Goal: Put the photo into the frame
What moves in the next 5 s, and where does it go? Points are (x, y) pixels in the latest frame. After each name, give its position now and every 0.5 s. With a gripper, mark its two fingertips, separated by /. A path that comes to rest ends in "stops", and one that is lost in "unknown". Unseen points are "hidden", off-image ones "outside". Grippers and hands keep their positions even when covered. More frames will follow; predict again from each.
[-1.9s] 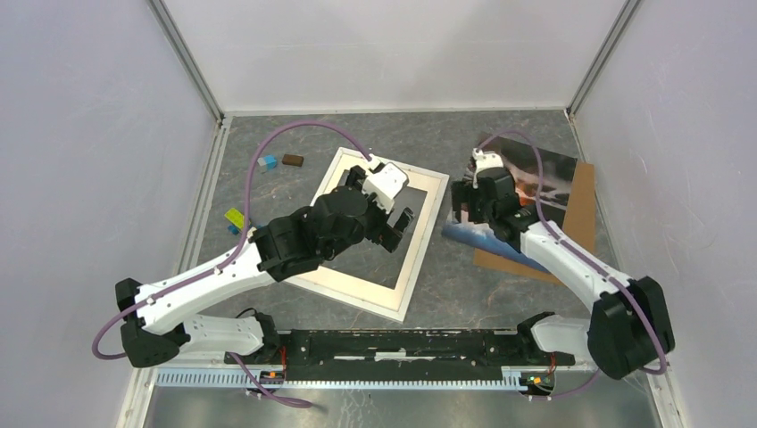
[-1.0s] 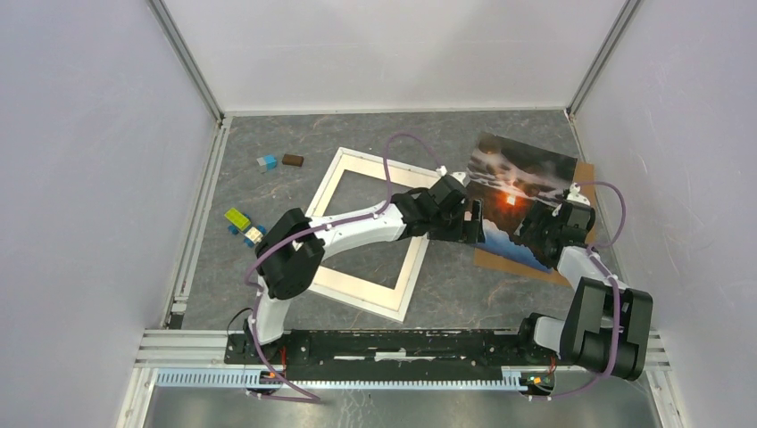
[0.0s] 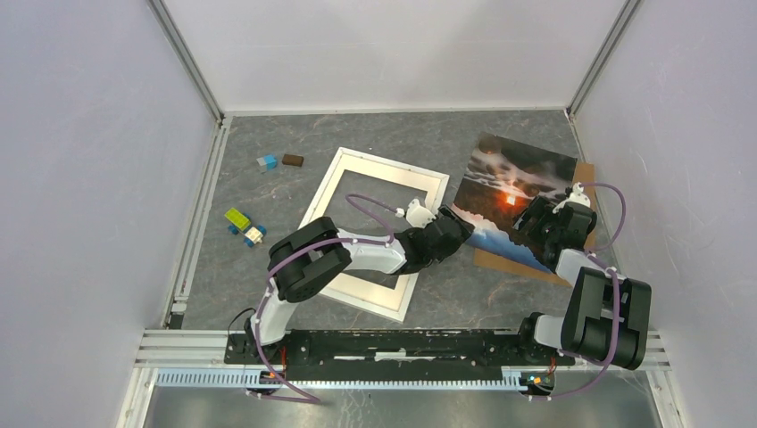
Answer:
sunset photo: (513, 199) (517, 199) (520, 198) (521, 197) (515, 193) (511, 193) (483, 186) (439, 178) (421, 187) (419, 195) (415, 193)
robot's left gripper: (453, 243)/(471, 225) (457, 235)/(469, 222) (457, 224)/(465, 213) (468, 215)/(471, 210) (454, 205)/(454, 205) (454, 196)/(454, 196) (434, 178)/(434, 178) (379, 155)/(379, 155) (366, 164)/(366, 164) (361, 166)/(361, 166) (358, 166)/(358, 166)
robot's right gripper: (514, 218)/(539, 231) (515, 218)/(539, 232) (516, 219)/(540, 232) (516, 218)/(541, 231) (501, 223)/(532, 229) (457, 228)/(488, 216) (458, 229)/(491, 214) (429, 242)/(450, 213) (426, 260)/(435, 231) (408, 270)/(415, 243) (398, 255)/(404, 234)

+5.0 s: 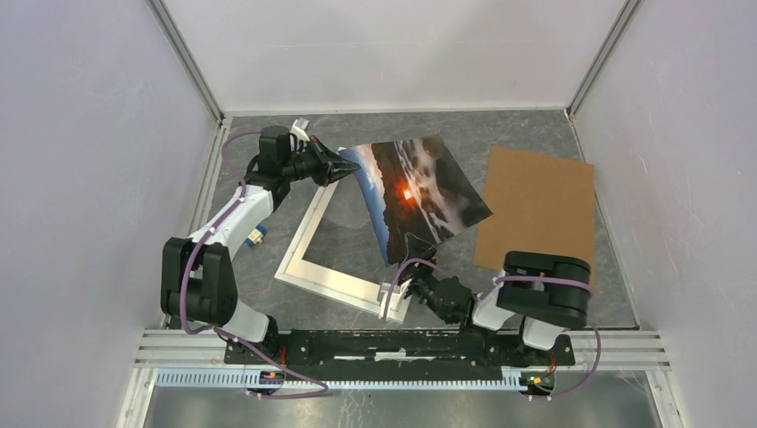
sunset photo: (415, 193) (418, 192) (429, 183) (392, 127) (355, 136) (349, 206) (351, 234) (359, 231) stops
robot's left gripper: (358, 166)/(358, 166) (354, 169)/(356, 165) (315, 155)/(332, 146) (278, 156)/(302, 145) (258, 158)/(284, 146) (263, 157)/(288, 146) (268, 155)/(293, 145) (273, 156)/(298, 147) stops
robot's right gripper: (398, 253)/(404, 234) (408, 233)/(408, 232) (455, 209)/(455, 209) (419, 143)/(419, 143) (388, 129)/(388, 129) (398, 198)/(398, 198) (405, 197)/(405, 197) (413, 195)/(413, 195) (418, 199)/(418, 199) (419, 197)/(419, 197) (415, 193)/(415, 193)

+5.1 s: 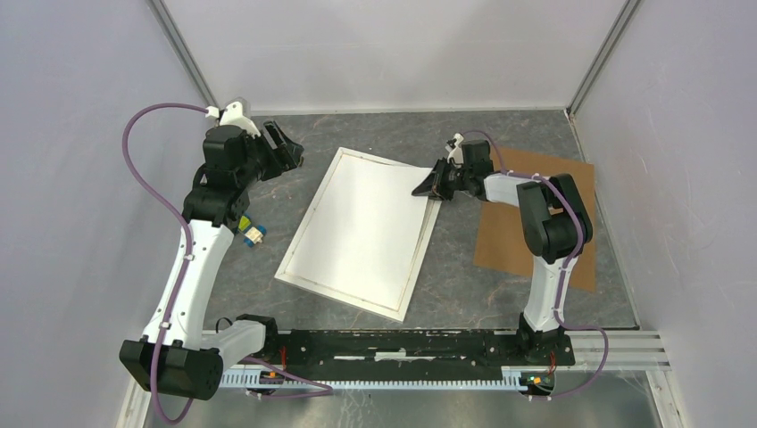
brown backing board: (538, 216) (538, 216) (538, 216) (538, 216) (538, 216) (538, 216) (538, 216) (537, 215) (527, 209) (509, 200) (492, 193)
robot's left gripper: (276, 156)/(300, 147) (278, 156)/(302, 147) (286, 156)/(309, 149) (355, 176)/(373, 175) (413, 231)/(434, 242) (445, 244)/(470, 248) (456, 247)/(482, 244) (459, 251)/(485, 247) (468, 248)/(492, 241) (463, 230)/(488, 222) (439, 237)/(463, 229)
robot's right gripper: (414, 193)/(415, 193) (420, 187)/(433, 191) (473, 207)/(497, 203) (497, 219)/(528, 220) (544, 227)/(573, 244) (569, 240)/(594, 264) (573, 240)/(597, 264) (574, 238)/(596, 263) (563, 230)/(585, 251) (547, 224)/(569, 242) (522, 220)/(545, 234)

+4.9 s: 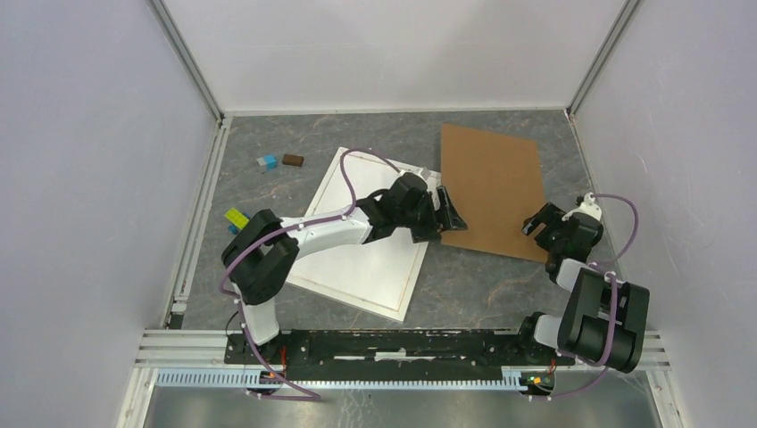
brown backing board: (493, 193) (482, 192) (478, 192) (478, 192) (482, 189) (486, 184) (491, 180) (479, 162) (445, 147) (384, 136) (353, 127)
robot's left gripper: (443, 236)/(467, 227) (419, 237)/(441, 228) (411, 210)/(431, 201) (420, 208)/(438, 200) (430, 201)/(438, 196) (449, 199)/(454, 196) (455, 196)/(456, 196) (452, 188)/(452, 188) (431, 165)/(431, 165) (355, 145)/(355, 145) (333, 171)/(333, 171)
robot's right gripper: (525, 220)/(548, 235) (511, 219)/(533, 231) (511, 220)/(534, 231) (510, 219)/(533, 230) (512, 219)/(535, 230) (513, 219)/(537, 230) (515, 221)/(539, 233) (524, 227)/(551, 240) (527, 232)/(554, 246) (524, 232)/(550, 246) (522, 232)/(548, 245)

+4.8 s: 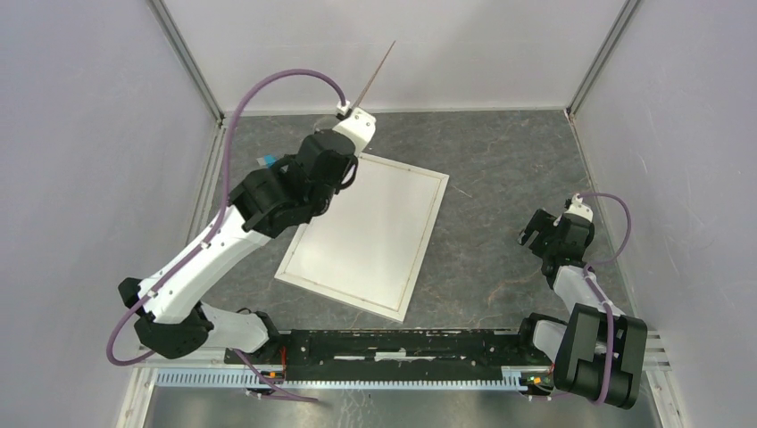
brown backing board: (354, 121) (352, 139) (349, 150) (347, 159) (344, 162) (341, 164) (341, 164) (342, 164) stops
robot's left gripper: (328, 156)/(328, 156) (331, 181)/(331, 181) (327, 190)/(327, 190) (325, 196)/(325, 196) (322, 201)/(322, 201) (320, 204)/(320, 204) (322, 202)/(322, 202) (324, 200)/(324, 200) (323, 203)/(323, 203) (323, 204)/(323, 204) (330, 204)/(330, 204)

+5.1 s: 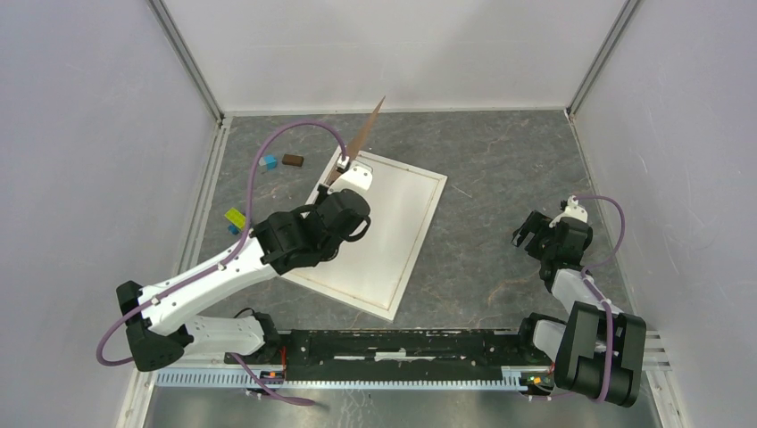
brown backing board: (342, 170) (344, 176) (349, 197) (352, 218) (354, 226) (354, 226) (354, 226) (354, 226) (363, 233) (389, 251) (389, 251)
white picture frame: (361, 229) (358, 227) (354, 227) (354, 227) (354, 227) (354, 227) (354, 227) (354, 227) (363, 233) (389, 251) (389, 251)
robot's left gripper: (331, 204)/(331, 204) (335, 207)/(337, 207) (341, 224)/(355, 230) (340, 238)/(370, 255) (355, 248)/(385, 266) (312, 188)/(341, 184) (292, 184)/(316, 171) (288, 194)/(312, 181) (309, 211)/(327, 193) (325, 234)/(342, 216) (317, 238)/(337, 221)
robot's right gripper: (515, 232)/(541, 244) (515, 232)/(541, 244) (514, 231)/(540, 243) (513, 231)/(539, 243) (513, 231)/(539, 242) (511, 231)/(536, 242) (503, 228)/(529, 237) (496, 226)/(521, 233) (469, 233)/(495, 233) (396, 256)/(418, 235) (369, 293)/(383, 265)

